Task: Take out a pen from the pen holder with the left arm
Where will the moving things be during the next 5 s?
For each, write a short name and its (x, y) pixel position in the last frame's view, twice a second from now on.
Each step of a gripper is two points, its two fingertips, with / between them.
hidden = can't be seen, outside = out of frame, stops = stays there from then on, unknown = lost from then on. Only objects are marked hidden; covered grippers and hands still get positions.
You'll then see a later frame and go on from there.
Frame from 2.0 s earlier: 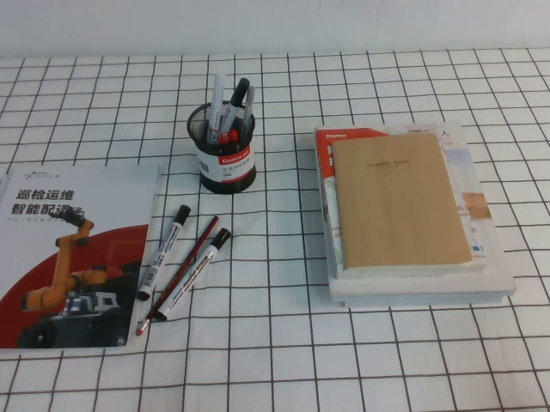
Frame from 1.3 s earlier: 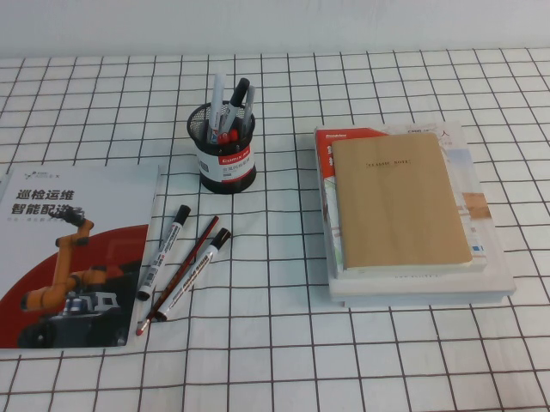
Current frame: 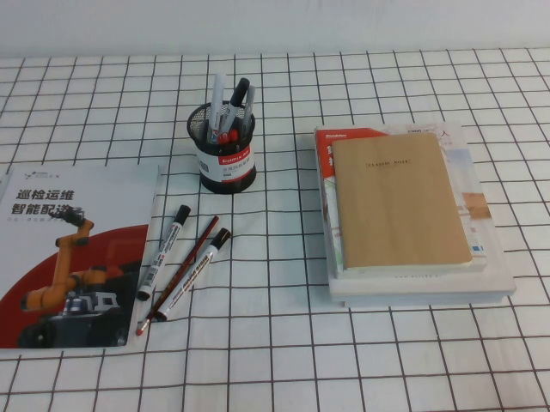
black robot gripper: outside outside outside (83, 152)/(82, 126) (145, 116)/(148, 94) (197, 88)/(203, 70) (208, 92)/(216, 76) (218, 95)/(229, 81) (221, 97)/(233, 83) (223, 98)/(234, 85) (225, 101)/(231, 87)

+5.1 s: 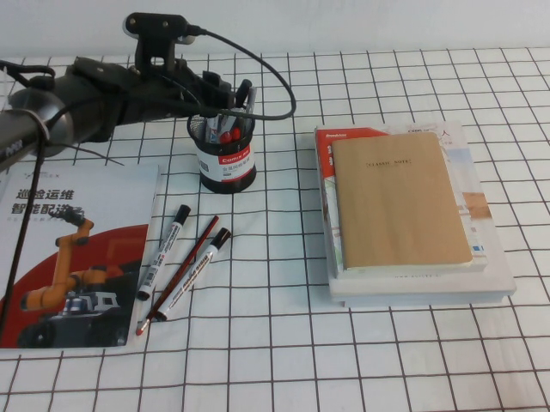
white translucent pen: (214, 125) (211, 126) (200, 65) (157, 82) (125, 158) (122, 224) (155, 254) (176, 273) (190, 283) (204, 291) (213, 293)
black robot gripper: (225, 102)/(230, 88) (227, 102)/(227, 92) (205, 34)/(207, 31) (161, 34)/(164, 29) (139, 103)/(144, 94) (143, 171)/(151, 163) (173, 203)/(182, 198) (199, 227)/(210, 224) (213, 242)/(224, 241) (224, 249)/(238, 250) (227, 224)/(248, 222)

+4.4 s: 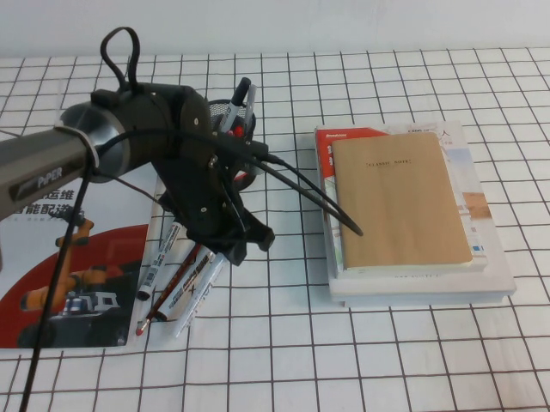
white translucent pen: (202, 291) (211, 293) (221, 294) stops
black robot gripper: (223, 254)/(235, 255) (226, 229)/(246, 228) (229, 204)/(256, 201) (150, 202)/(147, 161) (38, 279)/(36, 259) (27, 297)/(25, 279) outside outside outside outside outside

